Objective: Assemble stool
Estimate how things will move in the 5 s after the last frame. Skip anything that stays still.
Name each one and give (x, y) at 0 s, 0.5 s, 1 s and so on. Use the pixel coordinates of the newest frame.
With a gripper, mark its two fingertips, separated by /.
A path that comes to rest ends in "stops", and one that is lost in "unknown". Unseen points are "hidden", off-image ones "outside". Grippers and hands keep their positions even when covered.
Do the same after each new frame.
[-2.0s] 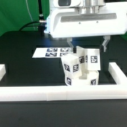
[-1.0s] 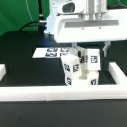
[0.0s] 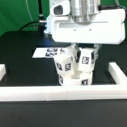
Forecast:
round white stool seat: (76, 78) (75, 78) (73, 78) stops
white tagged stool leg: (87, 61) (87, 62) (85, 62) (85, 63) (85, 63) (85, 64) stops
white tagged stool leg: (64, 65) (63, 65) (61, 65) stops
gripper: (82, 57)/(93, 58) (83, 57)/(92, 59) (80, 58)/(84, 60) (81, 58)/(82, 61) (83, 59)/(80, 62) (85, 55)/(78, 60) (84, 47)/(81, 51) (87, 46)/(99, 49) (84, 47)/(103, 48) (78, 51)/(102, 49) (74, 52)/(97, 49)

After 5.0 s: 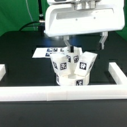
round white stool seat: (73, 78) (73, 78) (73, 78) (73, 78) (73, 78) (73, 78) (73, 78) (72, 78) (73, 77) (75, 76) (77, 75)
white tagged stool leg: (86, 64) (86, 64) (86, 64) (86, 64) (85, 64) (85, 65) (85, 65) (83, 66) (82, 65) (81, 64) (82, 64)
white tagged stool leg: (61, 65) (61, 65) (61, 65) (61, 65) (61, 65) (61, 65) (60, 65) (60, 65) (60, 64) (62, 62) (65, 62)
white tagged stool leg: (72, 58) (72, 58) (72, 58) (72, 58) (72, 58) (72, 58) (72, 58) (71, 58) (73, 58) (79, 57) (80, 57)
gripper: (74, 52)/(97, 49) (78, 53)/(97, 49) (77, 54)/(95, 50) (79, 57)/(96, 51) (76, 61)/(92, 55) (78, 60)/(86, 56) (78, 59)/(86, 56) (76, 58)/(89, 58) (77, 57)/(89, 59) (78, 56)/(89, 60) (82, 56)/(89, 60)

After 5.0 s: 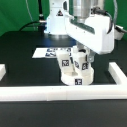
round white stool seat: (77, 75) (79, 76) (82, 76) (85, 76) (88, 76) stops
white tagged stool leg: (82, 64) (83, 64) (86, 64) (90, 64) (94, 64) stops
white tagged stool leg: (65, 62) (66, 62) (69, 63) (72, 63) (76, 63) stops
white tagged stool leg: (80, 57) (81, 57) (83, 57) (85, 57) (87, 57) stops
gripper: (82, 56)/(89, 60) (86, 56)/(89, 61) (92, 57)/(90, 61) (96, 57)/(92, 61) (100, 57)/(95, 61) (101, 50)/(95, 58) (99, 48)/(100, 54) (95, 48)/(110, 53) (91, 49)/(112, 52) (90, 52)/(114, 52) (88, 54)/(113, 52)

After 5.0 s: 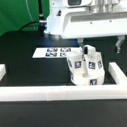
round white stool seat: (88, 76) (88, 76) (88, 76) (88, 76) (88, 76) (87, 76) (88, 76) (89, 76) (91, 76) (93, 76) (92, 75)
white tagged stool leg: (94, 64) (94, 64) (94, 64) (94, 64) (95, 64) (95, 64) (97, 64) (99, 64) (101, 64) (103, 64) (102, 64)
white tagged stool leg: (76, 63) (76, 63) (76, 63) (76, 63) (76, 63) (75, 63) (76, 63) (78, 63) (79, 63) (81, 62) (80, 61)
white tagged stool leg: (88, 57) (88, 57) (88, 57) (88, 57) (88, 57) (88, 57) (88, 57) (89, 57) (90, 57) (94, 57) (96, 57)
gripper: (88, 54)/(113, 52) (85, 55)/(106, 51) (89, 59)/(103, 53) (88, 63)/(102, 56) (90, 62)/(102, 57) (91, 61)/(100, 59) (91, 60)/(102, 59) (92, 60)/(104, 60) (96, 59)/(106, 61) (98, 58)/(106, 61) (98, 58)/(102, 61)

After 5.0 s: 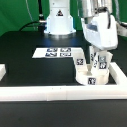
gripper: (98, 58)/(102, 61) (103, 58)/(101, 60) (105, 56)/(100, 60) (103, 49)/(105, 51) (99, 50)/(115, 50) (96, 52)/(119, 51) (95, 52)/(121, 50) (95, 52)/(119, 50) (92, 53)/(113, 51) (96, 54)/(114, 48) (97, 55)/(114, 49)

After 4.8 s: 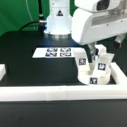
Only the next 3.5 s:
round white stool seat: (94, 74) (94, 74) (94, 74) (94, 74) (94, 74) (94, 74) (97, 74) (97, 74)
white tagged stool leg: (103, 65) (103, 65) (103, 65) (103, 65) (102, 65) (103, 65) (103, 65) (99, 65)
white tagged stool leg: (82, 60) (82, 60) (82, 60) (81, 60) (81, 60) (81, 60) (85, 58) (86, 56)
white tagged stool leg: (98, 56) (98, 56) (98, 56) (98, 56) (98, 56) (99, 56) (105, 57) (107, 57)
gripper: (96, 54)/(114, 48) (97, 57)/(111, 50) (102, 61)/(107, 51) (102, 63)/(107, 55) (102, 61)/(106, 56) (100, 61)/(108, 57) (97, 59)/(109, 58) (94, 58)/(106, 59)

